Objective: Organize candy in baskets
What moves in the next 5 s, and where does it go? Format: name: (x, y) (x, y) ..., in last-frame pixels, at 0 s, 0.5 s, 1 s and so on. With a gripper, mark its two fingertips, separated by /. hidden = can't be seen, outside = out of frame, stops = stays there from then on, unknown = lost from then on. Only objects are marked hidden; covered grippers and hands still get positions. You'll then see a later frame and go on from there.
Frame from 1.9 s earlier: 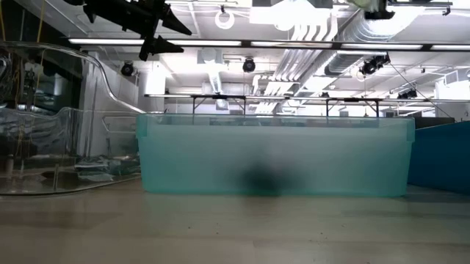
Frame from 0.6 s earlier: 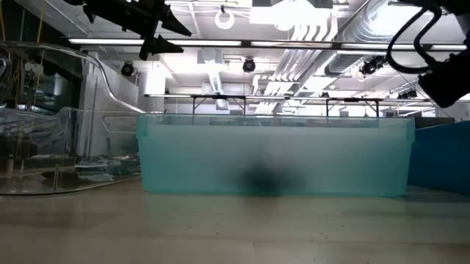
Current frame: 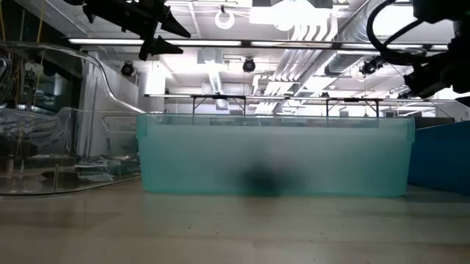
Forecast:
robot's left gripper: (183, 52)/(190, 38) (183, 52)/(190, 38) (183, 52)/(190, 38) (185, 48)/(191, 33) (181, 55)/(189, 40) outside (177, 42)/(183, 22) (115, 129)/(130, 131) (115, 146)/(130, 150) (122, 154)/(131, 156) (119, 159)/(128, 162)
robot's right gripper: outside outside outside (379, 42)/(398, 54) (354, 53)/(373, 63) (344, 57)/(360, 66) stops

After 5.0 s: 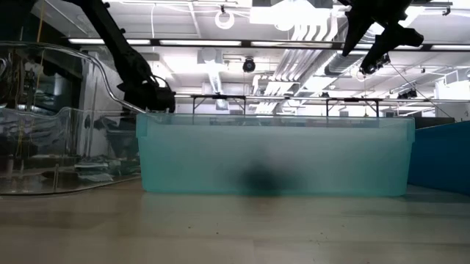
brown wrapped candy bar: hidden hidden hidden (238, 35) (254, 46) (255, 61) hidden hidden hidden hidden hidden
robot's left gripper: (119, 159)/(128, 162) (130, 133)/(131, 133) (171, 71)/(171, 71) (234, 28)/(234, 28) (250, 33)/(250, 33) (247, 59)/(248, 53) (232, 45)/(237, 20) (172, 29)/(179, 14) (158, 53)/(164, 35) (160, 50)/(167, 32) (158, 52)/(166, 35)
robot's right gripper: (345, 57)/(362, 68) (346, 58)/(362, 68) (346, 58)/(362, 68) (345, 57)/(361, 67) (338, 52)/(355, 64) (338, 51)/(356, 64) (339, 53)/(357, 66) (337, 54)/(357, 67) (329, 113)/(348, 115) (336, 146)/(354, 149) (341, 155)/(360, 160)

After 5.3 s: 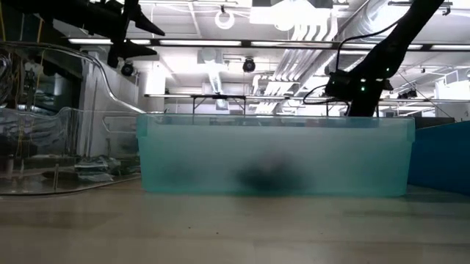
brown wrapped candy bar: hidden hidden (306, 98) (275, 63) hidden hidden hidden hidden hidden hidden hidden
robot's left gripper: (157, 53)/(165, 36) (158, 53)/(165, 36) (159, 46)/(165, 30) (159, 46)/(166, 30) (159, 46)/(165, 31) (159, 47)/(165, 32) (158, 49)/(165, 34) (158, 49)/(165, 34) (129, 97)/(143, 99) (106, 143)/(122, 149) (96, 145)/(108, 152)
robot's right gripper: (334, 156)/(352, 163) (340, 163)/(344, 164) (302, 87)/(302, 88) (286, 61)/(286, 63) (302, 117)/(302, 118) (314, 165)/(314, 165) (317, 165)/(314, 168) (290, 103)/(287, 114) (282, 93)/(287, 100) stops

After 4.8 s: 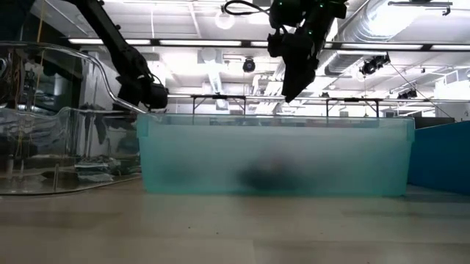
robot's left gripper: (103, 143)/(117, 150) (87, 146)/(96, 153) (93, 160)/(93, 161) (103, 135)/(103, 135) (94, 155)/(94, 155) (104, 162)/(104, 162) (68, 151)/(68, 151) (89, 167)/(89, 167) (99, 131)/(99, 131) (105, 152)/(105, 152) (108, 159)/(108, 159)
robot's right gripper: (285, 95)/(289, 102) (285, 95)/(290, 102) (300, 93)/(303, 100) (281, 84)/(284, 90) (282, 85)/(289, 93) (281, 86)/(287, 93) (275, 85)/(282, 93) (274, 85)/(282, 93) stops

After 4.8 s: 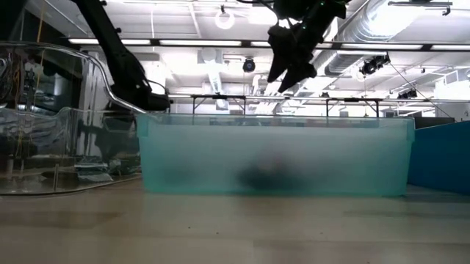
robot's left gripper: (103, 161)/(103, 161) (121, 137)/(121, 137) (110, 131)/(113, 131) (119, 135)/(111, 139) (129, 141)/(114, 145) (120, 159)/(101, 162) (124, 163)/(116, 165) (118, 156)/(118, 156) (170, 84)/(170, 84) (185, 90)/(185, 90) (200, 130)/(193, 134)
robot's right gripper: (271, 83)/(280, 92) (267, 81)/(277, 90) (258, 74)/(270, 86) (258, 75)/(272, 87) (259, 77)/(273, 87) (257, 73)/(269, 84) (259, 75)/(272, 85) (259, 76)/(272, 85) (257, 72)/(267, 83) (255, 67)/(263, 80) (254, 67)/(264, 80)

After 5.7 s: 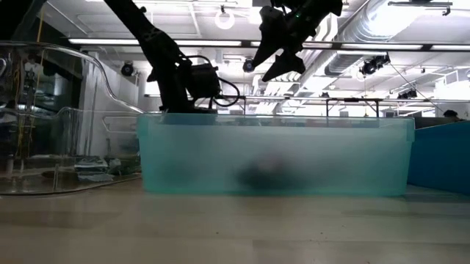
brown wrapped candy bar: hidden hidden (214, 48) (217, 37) (220, 27) (224, 23) (256, 21) (261, 69) (258, 142) (257, 181) (209, 180)
robot's left gripper: (195, 164)/(186, 169) (200, 133)/(199, 134) (218, 38)/(218, 38) (216, 23)/(216, 23) (218, 12)/(218, 12) (219, 14)/(219, 10) (202, 42)/(205, 28) (200, 46)/(204, 31) (197, 64)/(202, 51) (197, 65)/(202, 52) (195, 70)/(200, 57)
robot's right gripper: (254, 67)/(264, 80) (255, 67)/(264, 80) (241, 53)/(248, 66) (224, 26)/(231, 41) (212, 28)/(221, 43) (217, 34)/(218, 36) (264, 37)/(264, 37) (281, 82)/(281, 83) (299, 144)/(299, 144) (306, 155)/(306, 155) (310, 179)/(311, 180)

